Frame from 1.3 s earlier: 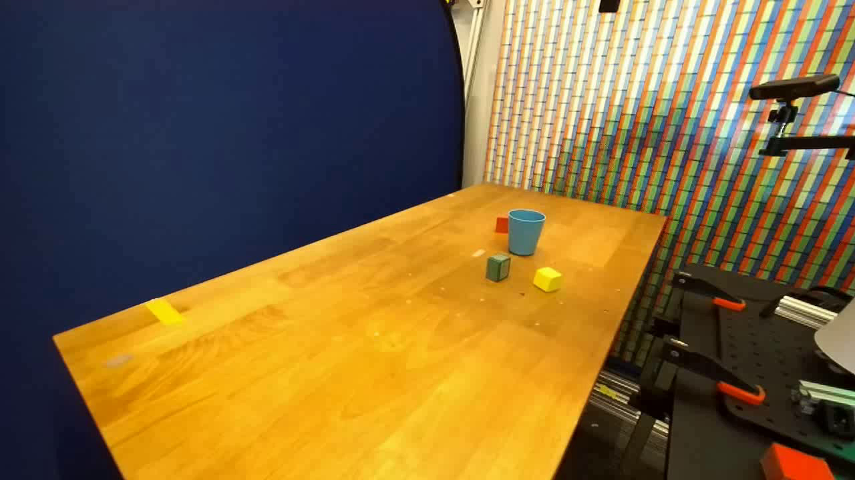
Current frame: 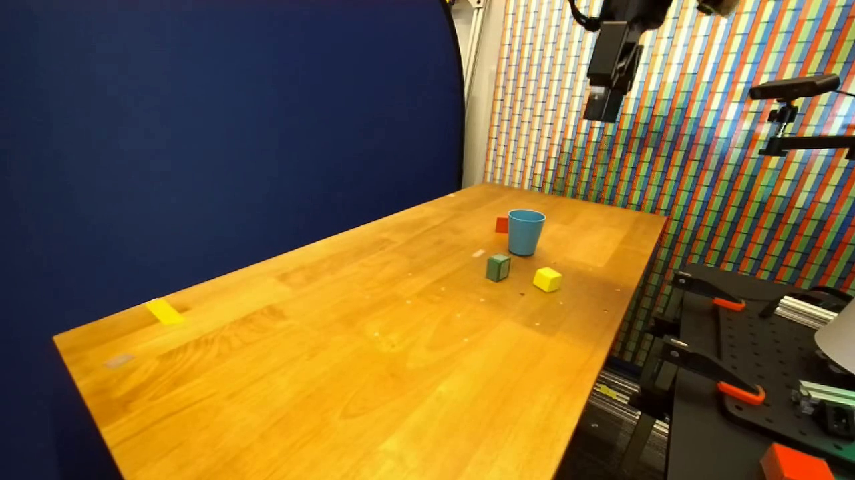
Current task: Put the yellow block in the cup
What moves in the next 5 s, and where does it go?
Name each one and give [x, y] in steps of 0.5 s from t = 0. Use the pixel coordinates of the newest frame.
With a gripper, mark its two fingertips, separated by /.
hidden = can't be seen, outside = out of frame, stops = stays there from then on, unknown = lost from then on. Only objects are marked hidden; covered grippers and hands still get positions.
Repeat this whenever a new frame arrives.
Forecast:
yellow block: [548, 279] [548, 279] [548, 279] [548, 279] [548, 279] [548, 279] [545, 278] [538, 265] [533, 236] [531, 223] [529, 216]
gripper: [606, 122]/[592, 121] [588, 166]/[572, 169] [577, 210]/[560, 220] [580, 247]/[560, 259] [578, 277]/[555, 289] [560, 281]/[542, 292] [550, 284]/[541, 290] [545, 273]/[537, 279] [536, 242]/[527, 246] [538, 221]/[528, 225] [539, 215]/[529, 218]

